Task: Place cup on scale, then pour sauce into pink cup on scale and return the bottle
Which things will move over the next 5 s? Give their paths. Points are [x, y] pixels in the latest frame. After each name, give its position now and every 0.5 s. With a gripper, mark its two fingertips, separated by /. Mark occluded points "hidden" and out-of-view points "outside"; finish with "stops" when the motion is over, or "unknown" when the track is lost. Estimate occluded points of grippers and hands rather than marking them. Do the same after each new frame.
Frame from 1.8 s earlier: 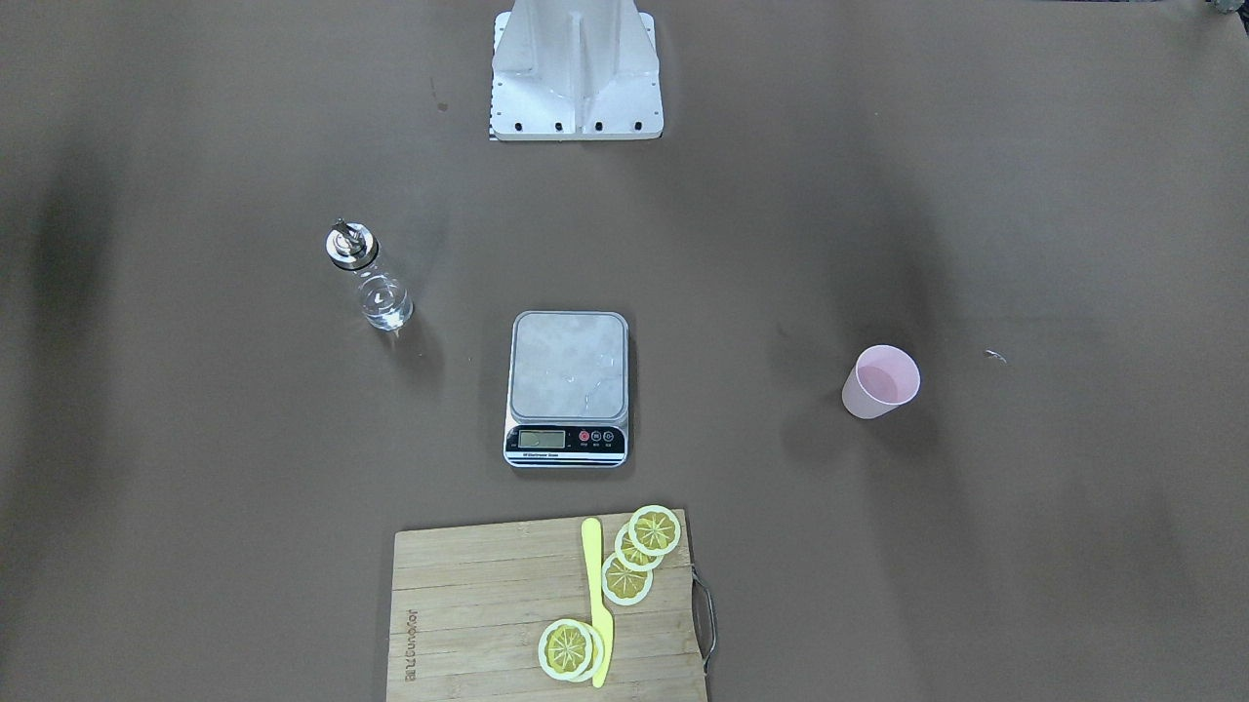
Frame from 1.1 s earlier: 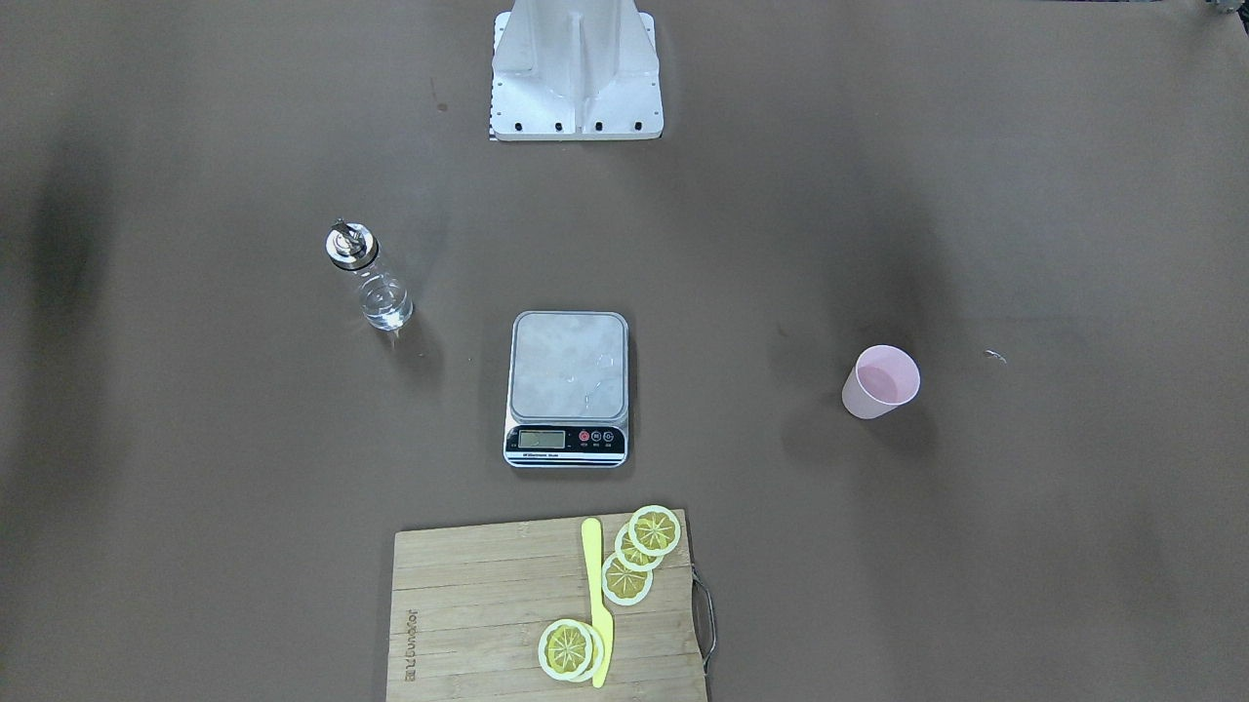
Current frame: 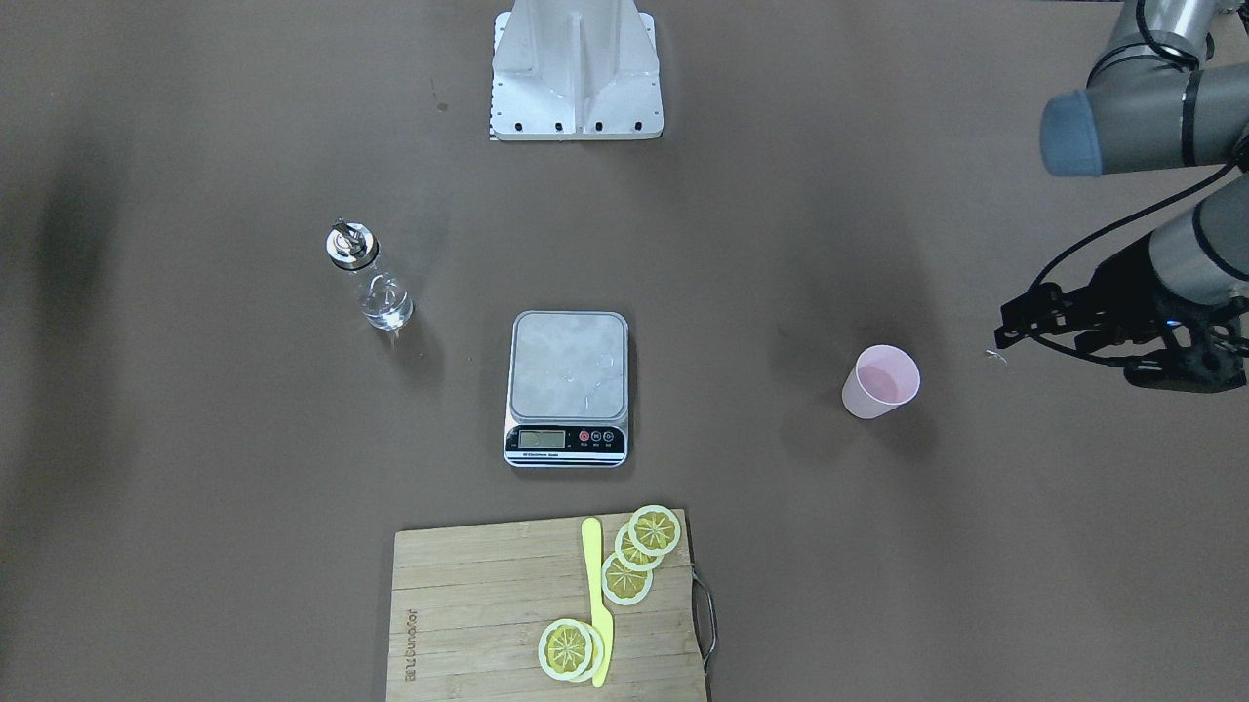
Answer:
pink plastic cup: [880, 382] [880, 382] [880, 382] [880, 382] [880, 382] [877, 381] [871, 378] [860, 377] [807, 371] [709, 354] [619, 342]
robot's left gripper: [1078, 350]/[1003, 341] [979, 349]/[907, 343] [958, 369]/[897, 363] [945, 380]/[897, 377] [936, 386]/[891, 383] [923, 385]/[887, 381] [903, 381]/[889, 380] [884, 381]/[882, 380] [824, 374]/[822, 375] [716, 344]/[714, 344] [643, 326]/[641, 326]

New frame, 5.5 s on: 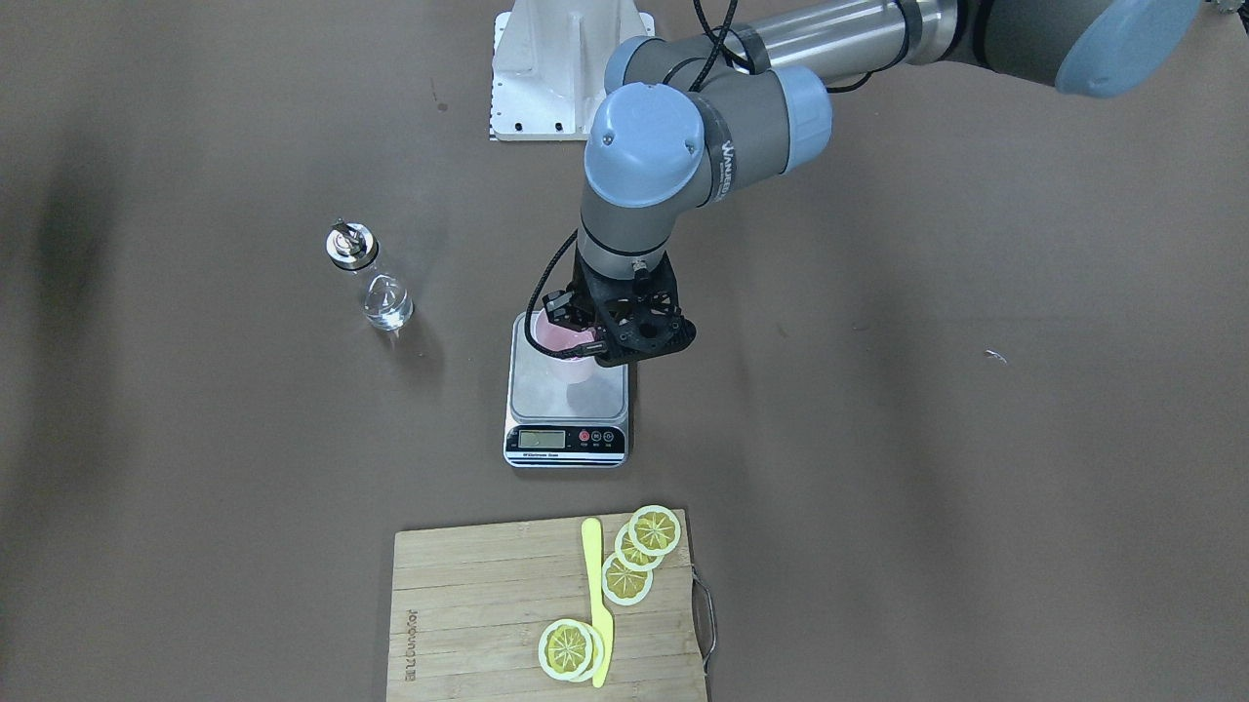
robot's left gripper: [601, 331]/[599, 331] [584, 337]/[582, 338] [588, 340]/[586, 340] [625, 341]/[576, 347] [677, 318]/[603, 319] [799, 317]/[723, 308] [950, 332]/[870, 315] [1042, 339]/[956, 319] [1095, 343]/[1008, 318] stops
robot's right gripper: outside outside outside outside outside outside outside outside [55, 257]/outside [122, 256]/[49, 317] [179, 252]/[112, 313]

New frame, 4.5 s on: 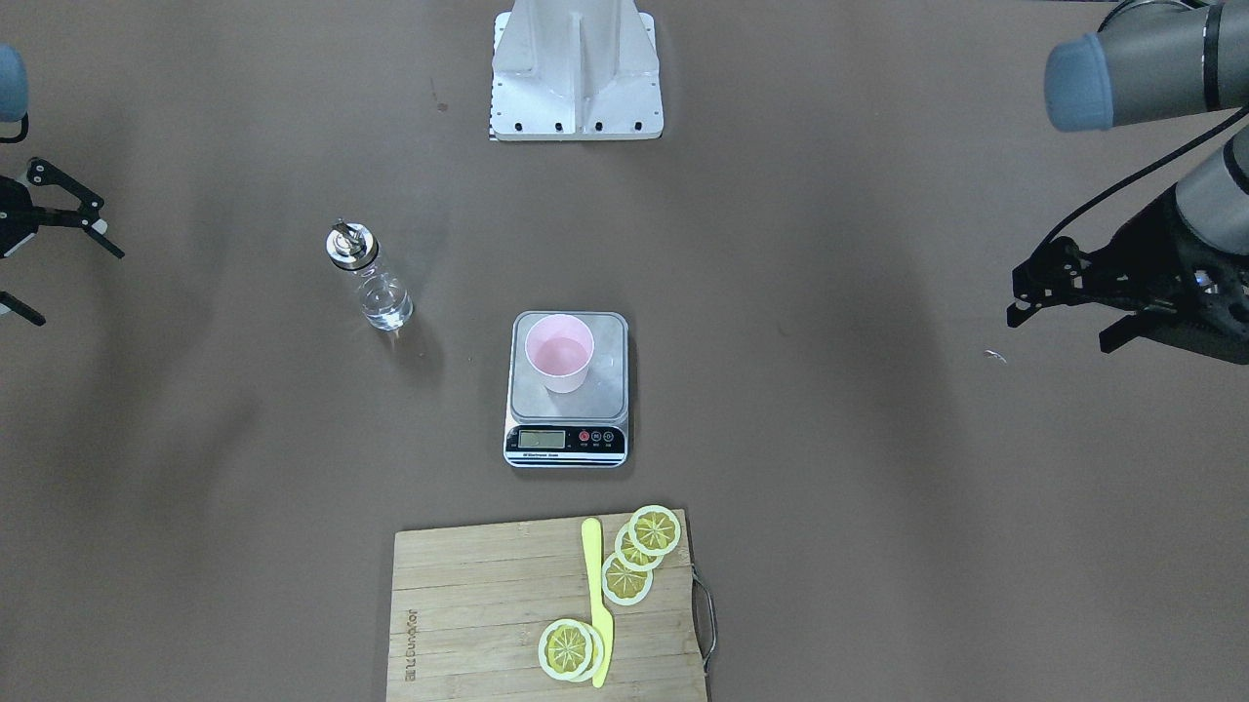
robot's right gripper: [119, 256]/[46, 317] [177, 252]/[110, 313] [213, 234]/[152, 297] [271, 219]/[220, 281] [314, 215]/[269, 273] [345, 218]/[302, 273] [368, 226]/[325, 279] [380, 236]/[336, 287] [384, 241]/[340, 292] [392, 261]/[349, 312] [394, 266]/[348, 316]

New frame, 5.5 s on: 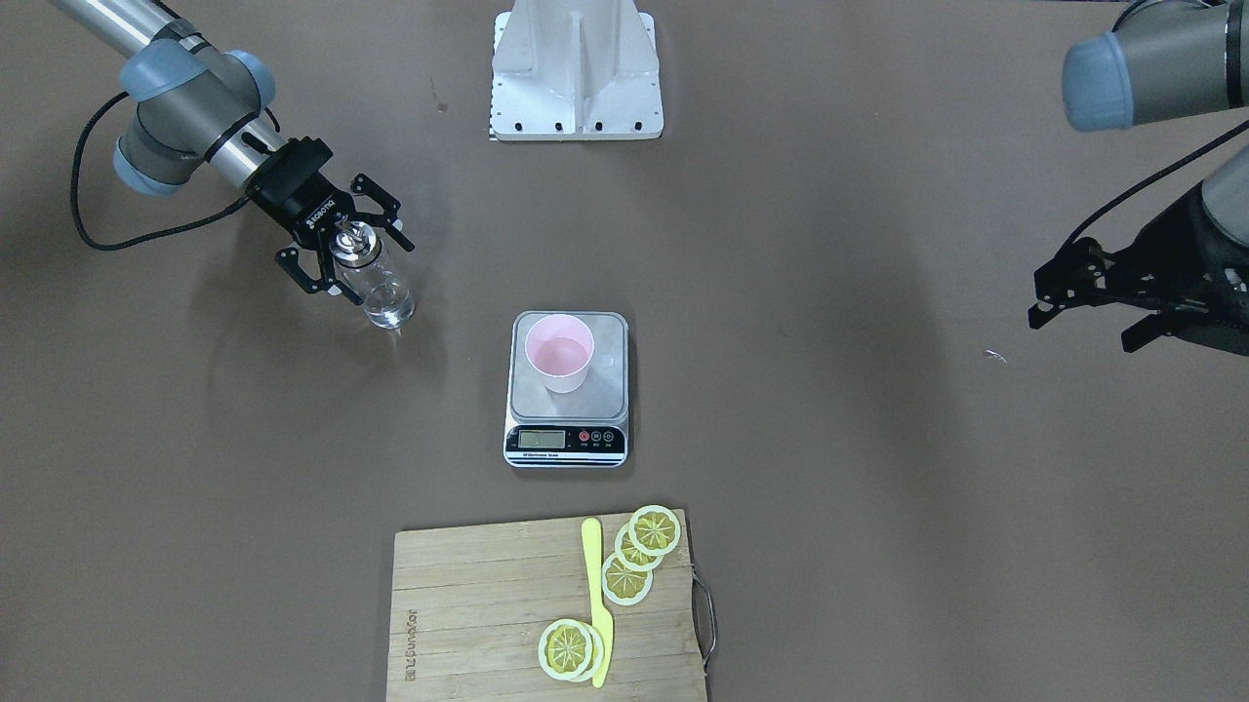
robot's right gripper: [411, 254]/[364, 303] [412, 253]/[364, 301] [409, 259]/[360, 306] [408, 264]/[357, 311] [412, 262]/[363, 308] [413, 265]/[364, 311] [413, 269]/[363, 314] [420, 272]/[374, 313] [422, 275]/[382, 312] [417, 278]/[382, 310] [405, 285]/[366, 317]

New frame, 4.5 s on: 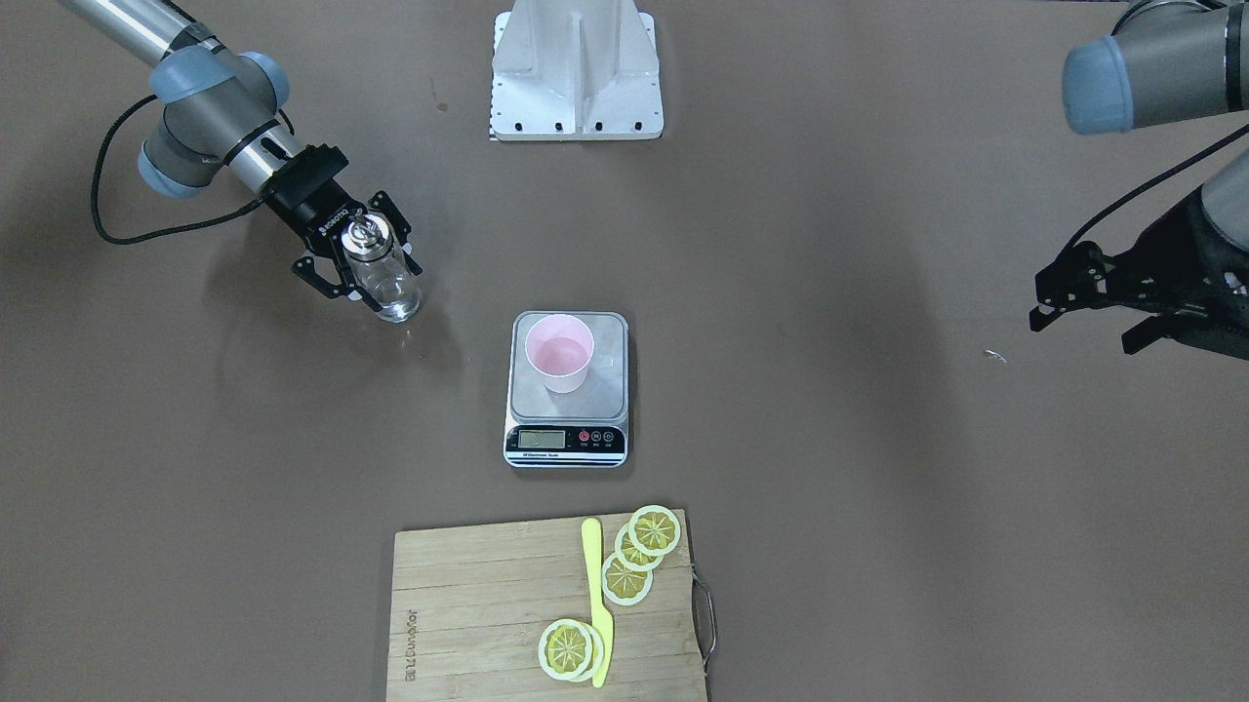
glass bottle with metal spout: [383, 269] [369, 275] [351, 279] [359, 291] [375, 307] [381, 317] [386, 328] [393, 338] [401, 347] [407, 355] [410, 359]
robot's left gripper: [1121, 346]/[1035, 324] [1128, 347]/[1041, 324] [1169, 352]/[1081, 324] [1234, 348]/[1145, 313] outside/[1184, 302] outside/[1198, 299] outside/[1204, 296] outside/[1208, 297] stops
robot's right gripper: [418, 278]/[382, 310] [405, 284]/[367, 317] [388, 295]/[343, 325] [375, 310]/[328, 337] [399, 327]/[354, 353] [408, 338]/[368, 363] [388, 348]/[354, 371] [390, 355]/[360, 376] [395, 361]/[369, 381] [399, 375]/[378, 394] [395, 380]/[377, 399]

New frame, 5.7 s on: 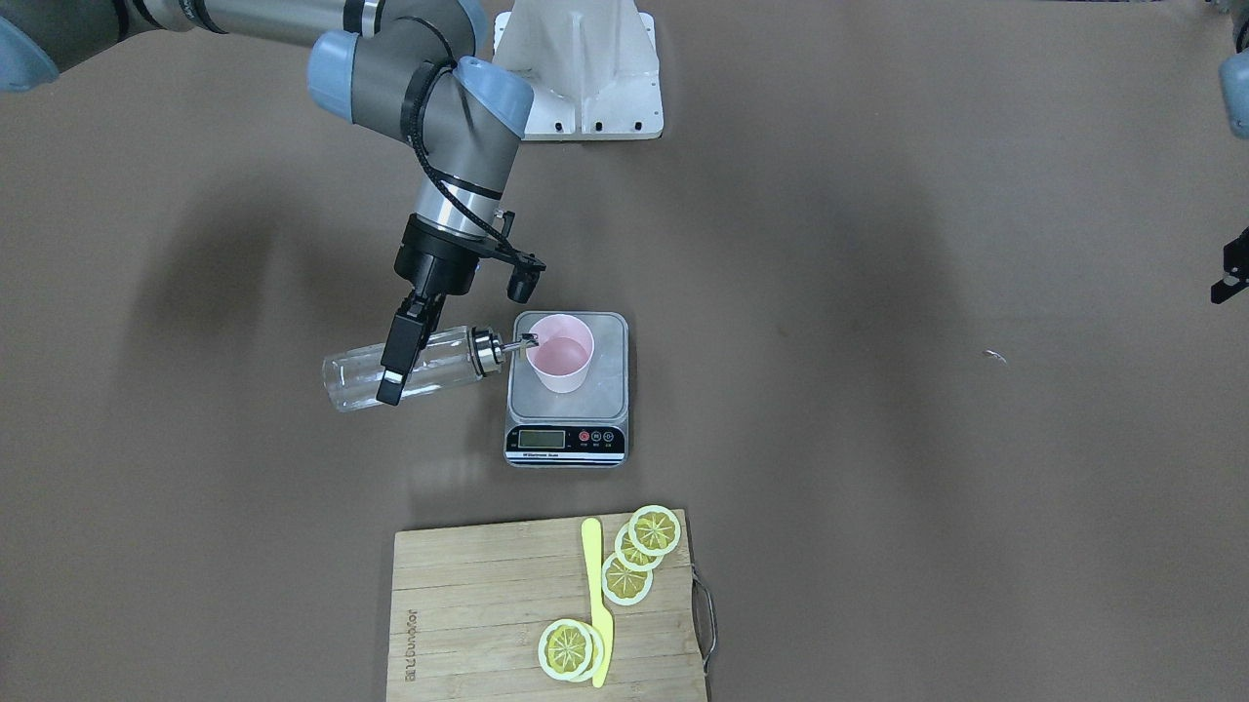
glass bottle with metal spout: [414, 367] [409, 367] [405, 367] [409, 367] [415, 367] [421, 367] [429, 362] [437, 356] [423, 340] [402, 318] [386, 300]
robot's left gripper: outside/[1218, 299] outside/[1219, 300] outside/[1222, 300] outside/[1224, 301] outside/[1225, 301] outside/[1226, 302] outside/[1228, 304] outside/[1235, 304] outside/[1243, 305] stops
robot's right gripper: [399, 384]/[386, 403] [389, 384]/[380, 403] [381, 383]/[375, 403] [387, 382]/[382, 401] [394, 385]/[391, 405] [397, 384]/[395, 403] [393, 377]/[387, 394] [424, 374]/[406, 391] [430, 367]/[397, 386] [428, 330]/[379, 351] [417, 323]/[361, 345]

